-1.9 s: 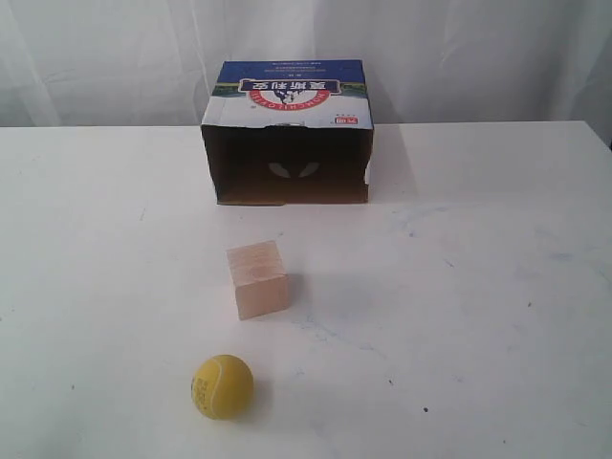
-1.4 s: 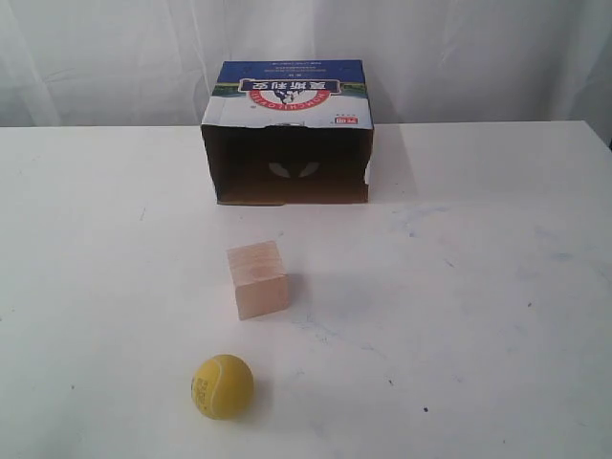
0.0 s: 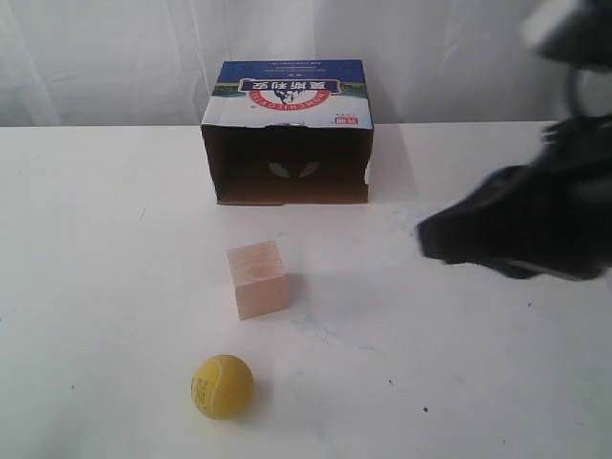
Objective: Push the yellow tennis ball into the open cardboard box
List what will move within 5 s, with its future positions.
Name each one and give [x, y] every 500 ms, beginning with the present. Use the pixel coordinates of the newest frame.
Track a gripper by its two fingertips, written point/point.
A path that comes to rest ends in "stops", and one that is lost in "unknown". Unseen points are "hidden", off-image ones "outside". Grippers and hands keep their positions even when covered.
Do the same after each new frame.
yellow tennis ball: [223, 386] [223, 386] [223, 386] [223, 386] [224, 387] [234, 389] [268, 383] [310, 378] [336, 372] [348, 366] [348, 360]
robot's right gripper: [429, 247]/[429, 247] [197, 321]/[197, 320] [159, 365]/[159, 365] [177, 376]/[178, 376] [200, 364]/[201, 363] [217, 371]/[217, 371] [289, 356]/[289, 356] [359, 280]/[359, 280] [318, 313]/[318, 313] [348, 366]/[348, 366] [351, 353]/[351, 353]

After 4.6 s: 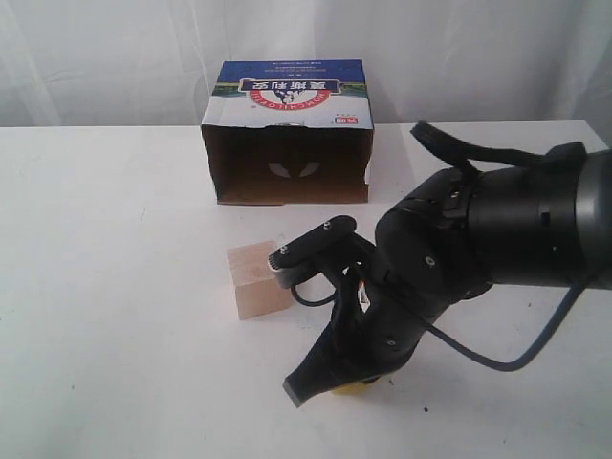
yellow tennis ball: [350, 364] [347, 359] [350, 344] [351, 317] [350, 281] [351, 267] [354, 266] [353, 258] [303, 189] [254, 127] [262, 152]
robot's right gripper: [354, 365]/[354, 365] [351, 354]/[351, 354] [360, 340]/[360, 340] [365, 267]/[365, 267] [351, 265]/[351, 265] [351, 252]/[351, 252] [380, 249]/[380, 249] [372, 289]/[372, 289] [348, 94]/[348, 94] [387, 206]/[387, 206] [408, 225]/[409, 225]

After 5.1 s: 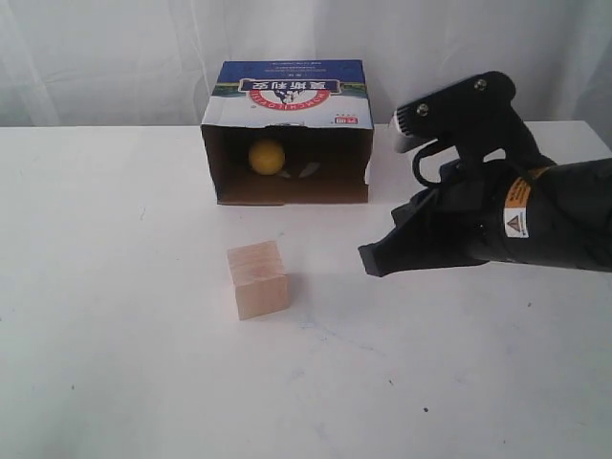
yellow tennis ball: [267, 157] [280, 176] [288, 177] [297, 167] [307, 170] [310, 173] [307, 168] [298, 166] [286, 174] [273, 176] [259, 166]
robot's right gripper: [407, 218]/[407, 218] [437, 269]/[437, 269] [475, 291]/[475, 291] [525, 265]/[525, 265] [596, 296]/[596, 296] outside outside outside outside outside outside

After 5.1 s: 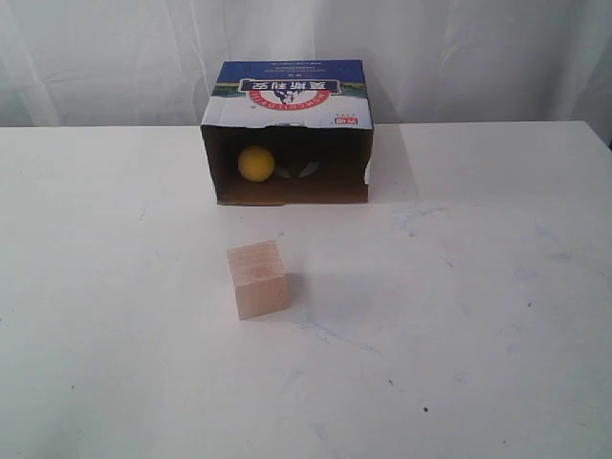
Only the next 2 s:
yellow tennis ball: [256, 164] [263, 148] [264, 131] [264, 127] [266, 143]

